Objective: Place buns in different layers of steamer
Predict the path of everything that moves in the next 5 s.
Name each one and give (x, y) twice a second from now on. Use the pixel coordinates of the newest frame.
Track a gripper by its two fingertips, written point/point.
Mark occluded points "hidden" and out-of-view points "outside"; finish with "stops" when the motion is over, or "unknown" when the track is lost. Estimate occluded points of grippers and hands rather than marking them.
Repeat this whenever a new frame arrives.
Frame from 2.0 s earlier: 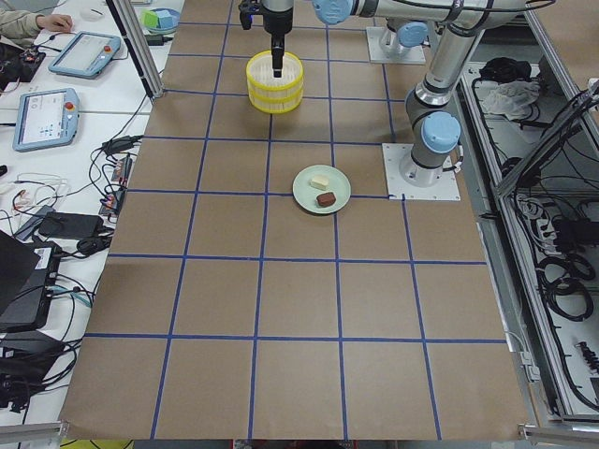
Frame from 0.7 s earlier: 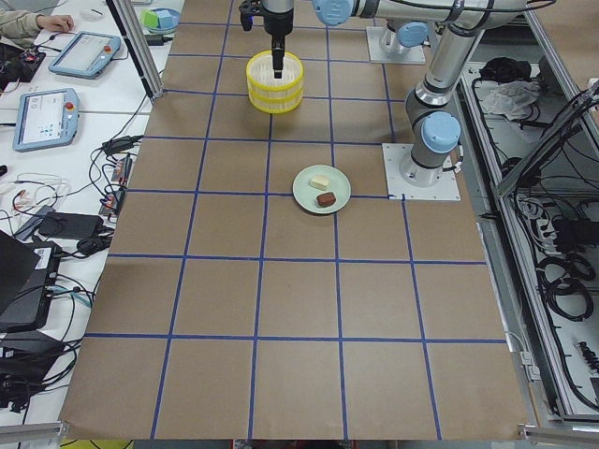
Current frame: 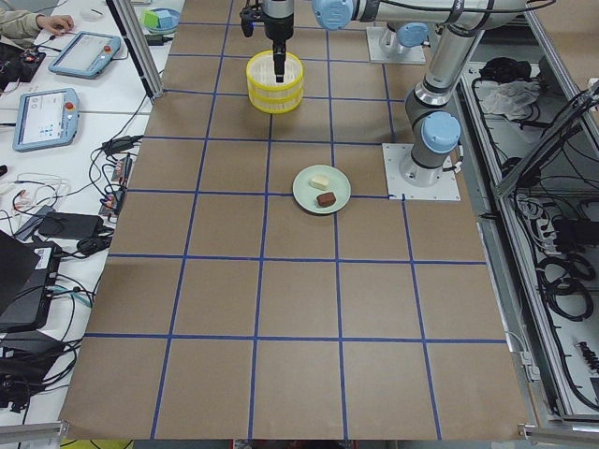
yellow steamer layer: (274, 75) (274, 75) (274, 75) (274, 75) (274, 75) (274, 75) (274, 75) (274, 75) (275, 73) (278, 62) (289, 37)
robot's left gripper: (281, 84)/(280, 64) (281, 85)/(281, 66) (282, 86)/(282, 67) (285, 98)/(284, 78) (288, 107)/(287, 87) (296, 142)/(298, 119) (310, 163)/(313, 140) (314, 175)/(317, 153) (314, 185)/(317, 162) (319, 190)/(322, 170) (319, 190)/(322, 171)
robot's right gripper: outside outside outside outside outside (274, 11)/outside (270, 49)/(270, 37) (274, 59)/(274, 50) (275, 55)/(275, 53) (281, 32)/(281, 31) outside

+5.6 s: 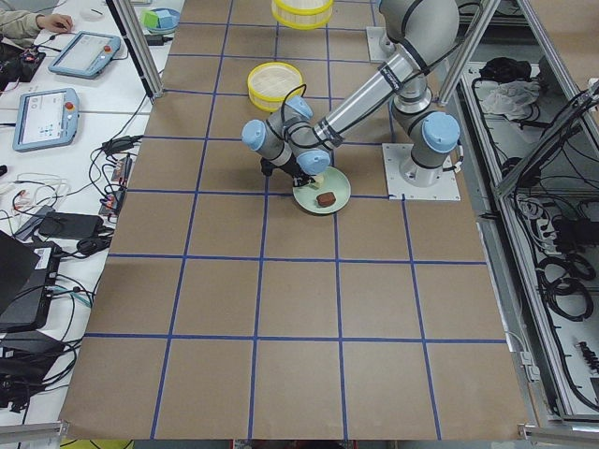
pale yellow bun: (317, 179) (296, 157) (276, 136) hidden hidden hidden hidden hidden hidden hidden hidden
yellow steamer layer: (301, 6) (302, 5) (303, 5) (303, 5) (303, 5) (303, 5) (303, 5) (302, 5) (296, 7) (289, 19) (282, 39)
robot's left gripper: (313, 181)/(313, 177) (296, 161)/(296, 158) (273, 136)/(273, 134) (263, 104)/(262, 102) (265, 76)/(264, 75) (263, 75)/(262, 73) (269, 76)/(267, 70) (270, 78)/(261, 59) (266, 82)/(257, 62) (259, 101)/(252, 80) (272, 119)/(268, 99)
robot's right gripper: outside outside outside outside outside outside outside outside outside (282, 3)/(282, 2) (275, 35)/(275, 34)

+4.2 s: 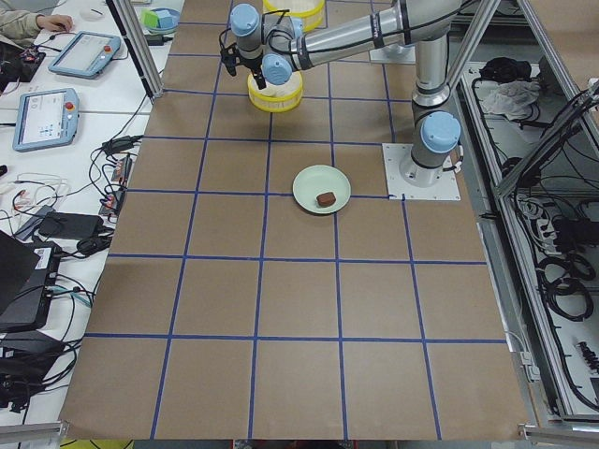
yellow steamer layer: (294, 8) (286, 27) (279, 47) (271, 66) (271, 69) stops
robot's left gripper: (262, 88)/(253, 67) (264, 109)/(258, 89) (279, 129)/(275, 109) (302, 163)/(295, 142) (312, 181)/(306, 158) (316, 189)/(311, 167) (317, 192)/(311, 169) (318, 191)/(312, 169) (317, 191)/(311, 169) (320, 191)/(312, 169) (321, 200)/(313, 179)
robot's right gripper: outside (277, 19)/(277, 18) (274, 43)/(275, 42) (275, 49)/(275, 48) (275, 51)/(275, 50) (275, 53)/(275, 52) (278, 56)/(278, 54) (277, 55)/(277, 51) (277, 30)/(279, 16) outside outside

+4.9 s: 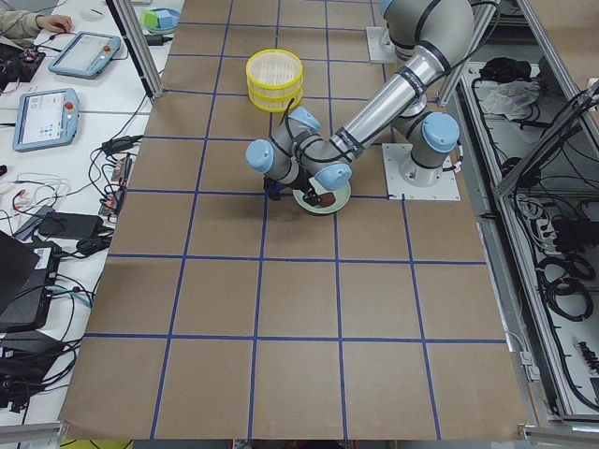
brown bun: (326, 199) (326, 199) hidden hidden hidden hidden hidden (268, 97) (266, 78) (265, 58) (264, 57)
robot's left gripper: (321, 198)/(313, 176) (319, 204)/(312, 184) (323, 202)/(317, 185) (327, 205)/(319, 188) (326, 201)/(322, 192) (316, 191)/(314, 188) (285, 152)/(284, 150) (266, 99)/(265, 97) (260, 61)/(259, 59) (266, 53)/(265, 50) (272, 56)/(264, 40)

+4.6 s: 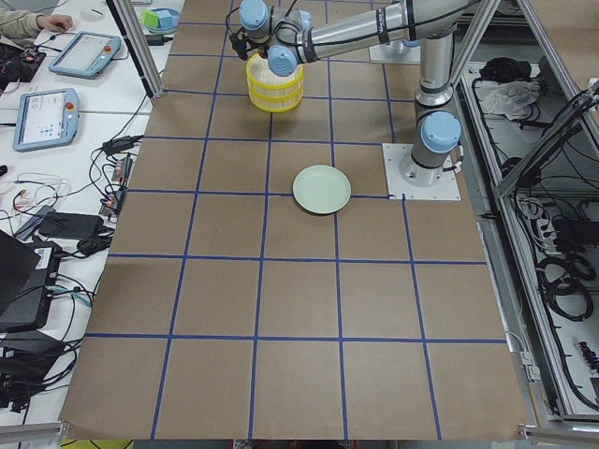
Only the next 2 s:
brown bun: (265, 52) (264, 58) (263, 64) stops
robot's left gripper: (267, 52)/(266, 50) (272, 56)/(262, 38) (258, 68)/(251, 43) (268, 87)/(265, 65) (285, 78)/(282, 59)

